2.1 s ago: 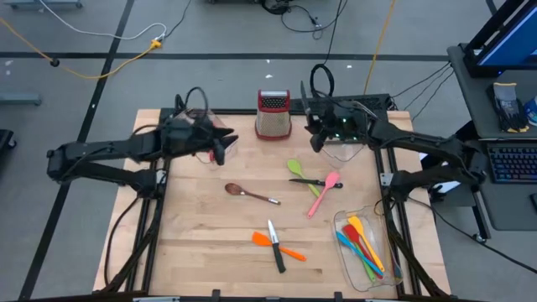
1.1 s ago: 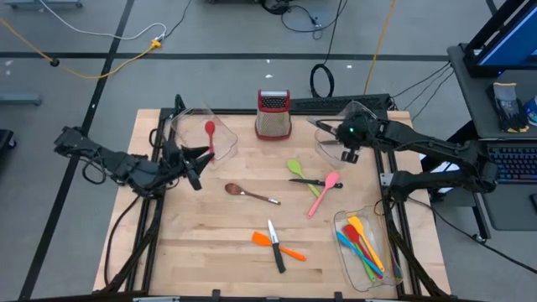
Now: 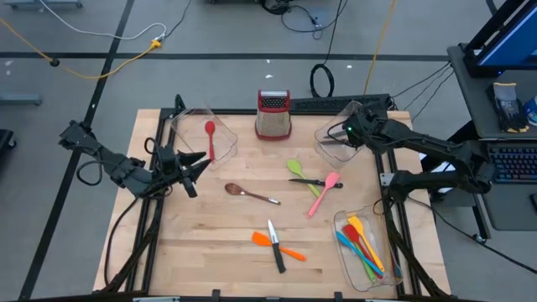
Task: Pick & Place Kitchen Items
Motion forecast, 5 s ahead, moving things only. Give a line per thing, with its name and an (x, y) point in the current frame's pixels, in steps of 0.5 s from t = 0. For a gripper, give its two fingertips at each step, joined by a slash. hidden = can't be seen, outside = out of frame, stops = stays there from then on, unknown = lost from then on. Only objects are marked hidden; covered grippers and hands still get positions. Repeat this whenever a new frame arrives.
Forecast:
black-handled steel knife: (338, 135) (341, 139) (340, 143) (341, 144) stops
robot's left gripper: (207, 153)/(211, 160) (207, 153)/(211, 160) (207, 153)/(212, 160) (207, 154)/(212, 161) (207, 154)/(212, 161) (207, 154)/(212, 161) (207, 154)/(212, 161) (207, 154)/(212, 161) (208, 155)/(212, 163) (213, 163)/(217, 171) (225, 176)/(228, 183)
robot's right gripper: (374, 123)/(372, 119) (367, 128)/(365, 125) (364, 134)/(362, 130) (361, 139)/(360, 135) (360, 142)/(359, 137) (357, 143)/(356, 138) (358, 141)/(357, 136) (359, 142)/(357, 134) (359, 135)/(356, 125) (352, 134)/(352, 123) (337, 156)/(339, 144)

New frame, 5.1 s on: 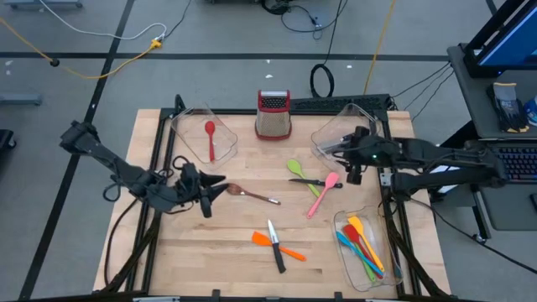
robot's left gripper: (227, 178)/(230, 184) (229, 179)/(233, 186) (230, 181)/(233, 188) (236, 190)/(238, 196) (251, 204)/(254, 210) (269, 232)/(275, 235) (279, 254)/(286, 253) (275, 258)/(282, 256) (272, 257)/(280, 255) (275, 260)/(283, 258) (273, 261)/(281, 259)
robot's right gripper: (336, 159)/(338, 147) (348, 162)/(350, 150) (348, 172)/(348, 161) (351, 171)/(350, 161) stops

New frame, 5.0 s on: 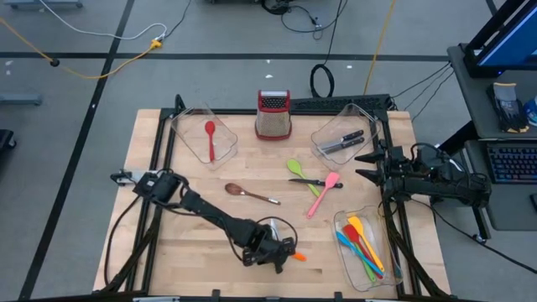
robot's left gripper: (273, 261)/(281, 259) (268, 261)/(273, 260) (267, 262)/(270, 262) (263, 266)/(268, 265) (264, 267)/(268, 266) (264, 265)/(272, 264) (260, 265)/(272, 263) stops

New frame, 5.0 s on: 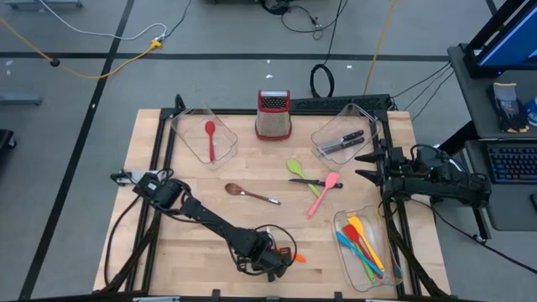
wide-bladed knife with black handle: (270, 253) (271, 244) (294, 200) (309, 182) (324, 164) (330, 157) stops
robot's left gripper: (263, 263)/(268, 263) (265, 254)/(269, 253) (297, 214)/(302, 215) (327, 189)/(331, 191) (330, 174)/(333, 177) (331, 165)/(334, 168) (331, 167)/(333, 170) (331, 170)/(334, 173) stops
robot's right gripper: (355, 171)/(354, 159) (355, 171)/(354, 159) (354, 168)/(353, 157) (350, 189)/(343, 178) (342, 187)/(336, 176) (334, 182)/(329, 170) (333, 180)/(327, 167) (325, 181)/(319, 168) (323, 179)/(319, 171) stops

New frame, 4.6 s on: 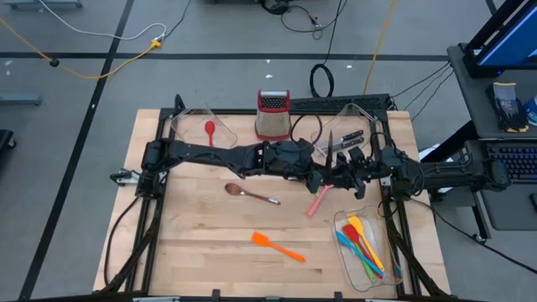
wide-bladed knife with black handle: (329, 158) (329, 157) (330, 145) (331, 126) (335, 126) (340, 131) (343, 136) (340, 143) (339, 144) (337, 147) (334, 149)
robot's left gripper: (329, 172)/(331, 175) (327, 170)/(332, 177) (305, 158)/(312, 168) (284, 149)/(291, 159) (281, 147)/(287, 156) (257, 144)/(262, 153) (250, 146)/(255, 154) stops
robot's right gripper: (322, 177)/(320, 173) (321, 175)/(320, 172) (320, 163)/(320, 160) (324, 143)/(325, 140) (340, 129)/(342, 125) (351, 134)/(353, 130) (363, 133)/(363, 128) (360, 132)/(358, 127) (354, 135)/(352, 131) (354, 137)/(352, 133) (347, 145)/(346, 141)

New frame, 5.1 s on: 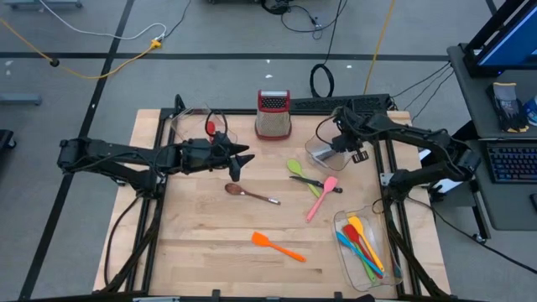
robot's left gripper: (250, 147)/(255, 155) (249, 148)/(255, 156) (249, 148)/(255, 156) (250, 148)/(255, 156) (251, 154)/(256, 161) (252, 162)/(256, 167) (251, 167)/(256, 167) (255, 189)/(261, 184) (249, 206)/(259, 200) (252, 208)/(260, 200) (253, 204)/(261, 195)
robot's right gripper: (346, 144)/(345, 140) (345, 143)/(344, 139) (345, 142)/(344, 136) (346, 136)/(345, 128) (337, 132)/(337, 132) (333, 131)/(333, 131) (340, 131)/(340, 131) (341, 129)/(341, 129) (340, 134)/(340, 134) stops

